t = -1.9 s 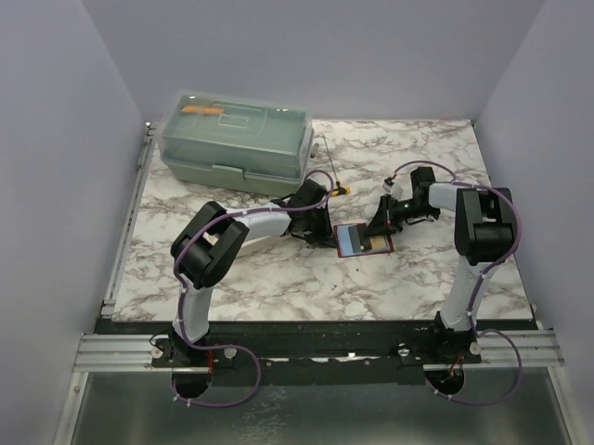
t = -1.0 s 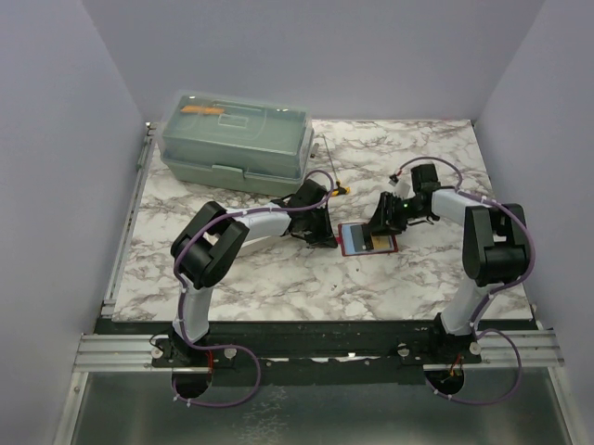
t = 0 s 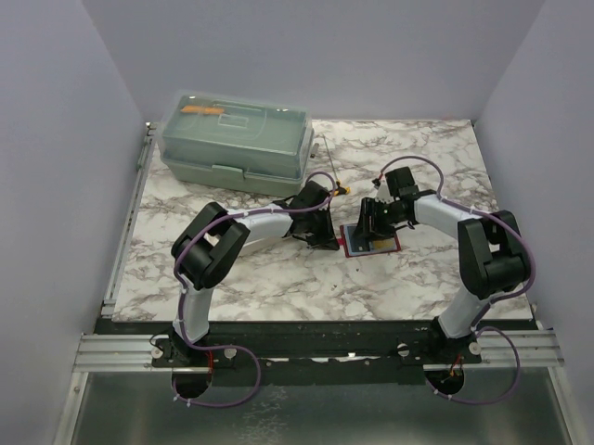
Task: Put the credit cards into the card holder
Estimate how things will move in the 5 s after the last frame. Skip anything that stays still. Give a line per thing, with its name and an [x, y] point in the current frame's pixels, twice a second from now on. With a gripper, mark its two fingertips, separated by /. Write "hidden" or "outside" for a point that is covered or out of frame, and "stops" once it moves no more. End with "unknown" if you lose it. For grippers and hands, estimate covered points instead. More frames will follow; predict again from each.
black credit card: [359, 240] [354, 241] [351, 241] [351, 241] [352, 241] [355, 239] [361, 236] [365, 237] [368, 239] [372, 240] [375, 240]
robot's left gripper: [337, 247]/[338, 247] [336, 247]/[338, 247] [340, 241]/[343, 240] [341, 240]/[346, 238] [342, 243]/[346, 241] [349, 240]/[352, 239] [359, 235]/[364, 234] [363, 238]/[371, 236] [362, 240]/[372, 237] [361, 238]/[375, 235] [333, 222]/[355, 217]
robot's right gripper: [354, 237]/[367, 239] [349, 238]/[359, 240] [358, 241]/[360, 242] [360, 242]/[360, 242] [360, 242]/[360, 242] [359, 241]/[361, 241] [370, 231]/[385, 234] [376, 233]/[394, 238] [364, 244]/[382, 248] [373, 244]/[382, 246] [389, 236]/[406, 240]

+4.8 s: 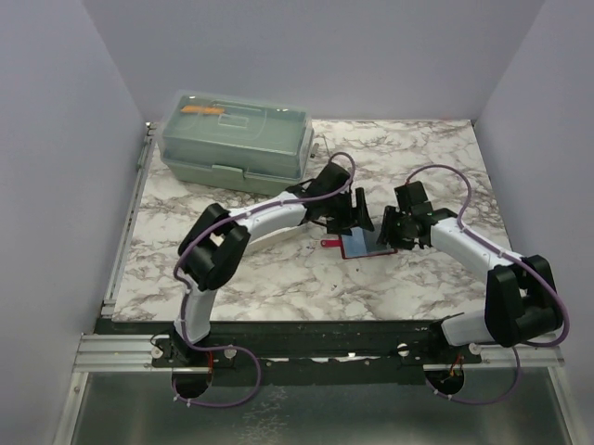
silver-white credit card: hidden hidden hidden [300, 218] [301, 212] [300, 205] [301, 204] [302, 205] [303, 204] [333, 223] [355, 240]
white rectangular tray: [258, 236] [258, 236] [257, 235] [260, 233] [266, 227] [275, 221] stops
robot's left gripper: [352, 233]/[372, 228] [298, 215]/[320, 208] [284, 223]/[308, 213] [295, 216]/[311, 208] [301, 212]/[305, 210] [299, 205]/[299, 204] [299, 208]/[299, 208] [301, 205]/[301, 205] [298, 202]/[298, 202] [337, 226]/[337, 226] [353, 246]/[353, 246]
robot's right gripper: [380, 242]/[393, 245] [373, 225]/[389, 228] [369, 227]/[384, 230] [369, 228]/[384, 230] [369, 229]/[384, 231] [369, 229]/[384, 231] [367, 230]/[382, 232] [350, 228]/[364, 229] [346, 214]/[360, 216] [390, 228]/[401, 234] [386, 236]/[398, 243]

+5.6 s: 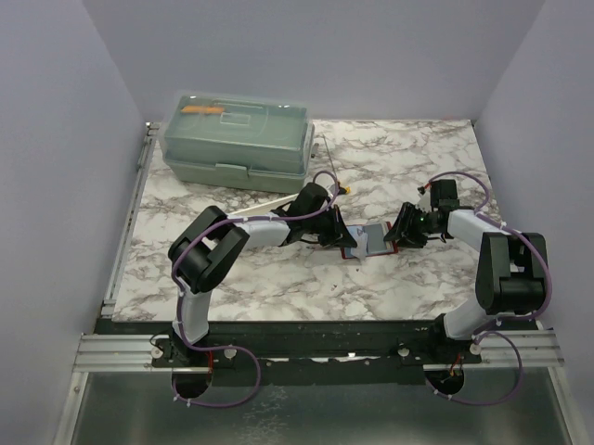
robot's left gripper: [356, 245]/[356, 245] [355, 245]/[355, 245] [354, 249]/[354, 249] [354, 247]/[354, 247] [355, 247]/[355, 247] [353, 246]/[353, 246] [356, 244]/[356, 244] [351, 235]/[351, 235] [351, 232]/[351, 232] [347, 239]/[347, 239] [349, 242]/[349, 242]

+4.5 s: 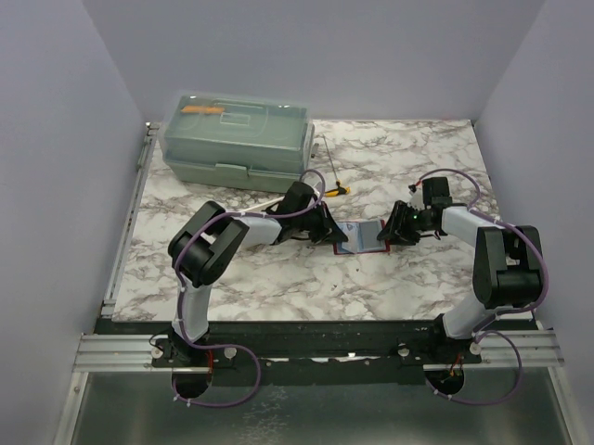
silver-white credit card: [350, 238] [352, 241] [355, 240] [350, 244] [351, 245] [352, 245] [354, 233] [356, 222] [357, 204] stops
robot's left gripper: [347, 239]/[347, 239] [349, 242]/[349, 242] [351, 240]/[351, 240] [347, 244]/[347, 244] [348, 245]/[348, 245] [350, 244]/[350, 244] [348, 243]/[348, 243] [348, 231]/[348, 231] [353, 209]/[353, 208] [353, 203]/[353, 203] [352, 210]/[354, 209]
robot's right gripper: [379, 238]/[389, 242] [378, 238]/[388, 242] [378, 238]/[388, 242] [377, 238]/[387, 242] [377, 238]/[387, 242] [377, 238]/[386, 242] [377, 238]/[386, 242] [378, 233]/[394, 238] [363, 214]/[369, 219] [365, 210]/[365, 213] [363, 218]/[363, 218]

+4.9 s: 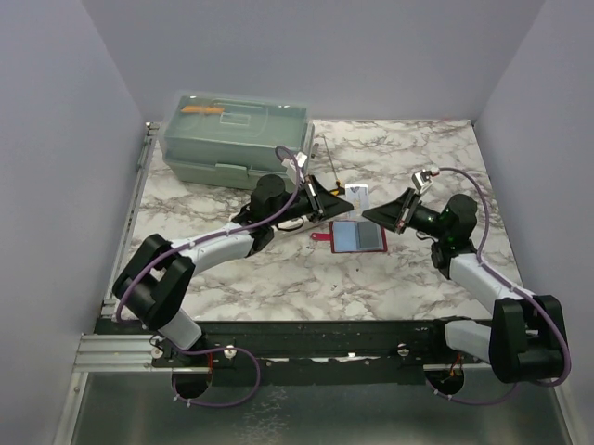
silver-white credit card: [357, 201] [357, 208] [363, 222] [366, 237] [364, 239] [363, 236] [362, 235] [363, 232] [364, 232] [363, 233] [358, 235]
robot's left gripper: [353, 206]/[353, 206] [351, 213]/[356, 209] [344, 223]/[354, 218] [340, 245]/[348, 244] [335, 245]/[341, 245] [335, 246]/[340, 245] [335, 246]/[339, 245] [335, 246]/[339, 246] [330, 246]/[335, 245] [331, 245]/[336, 245] [335, 241]/[339, 240]
robot's right gripper: [363, 214]/[363, 214] [363, 220]/[363, 220] [370, 216]/[370, 216] [371, 245]/[371, 245] [372, 250]/[372, 250] [369, 244]/[369, 244] [367, 240]/[367, 240] [359, 242]/[362, 244] [366, 239]/[377, 243] [364, 227]/[375, 230] [352, 233]/[362, 235]

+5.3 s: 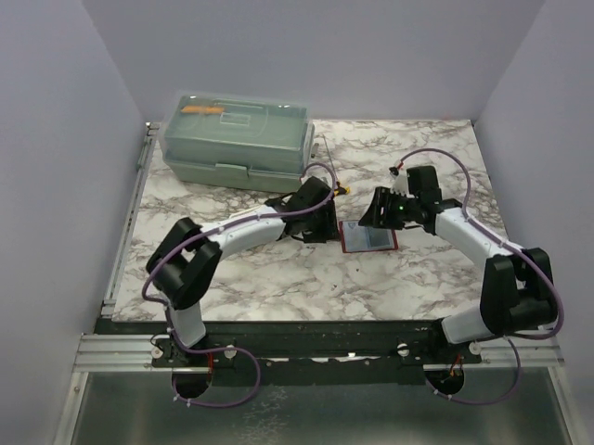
robot's left gripper: [326, 240]/[339, 238] [299, 200]/[317, 191] [307, 209]/[324, 200] [317, 205]/[321, 203] [320, 202]/[320, 202] [318, 199]/[318, 199] [313, 197]/[313, 197] [301, 196]/[301, 196] [294, 210]/[310, 199] [307, 209]/[323, 198] [314, 207]/[327, 197]
robot's right gripper: [360, 223]/[373, 225] [364, 227]/[378, 230] [366, 228]/[381, 230] [366, 229]/[381, 231] [366, 230]/[381, 232] [366, 232]/[380, 234] [343, 227]/[356, 225] [317, 207]/[330, 200] [330, 202]/[342, 202] [337, 205]/[341, 207] [335, 210]/[335, 210]

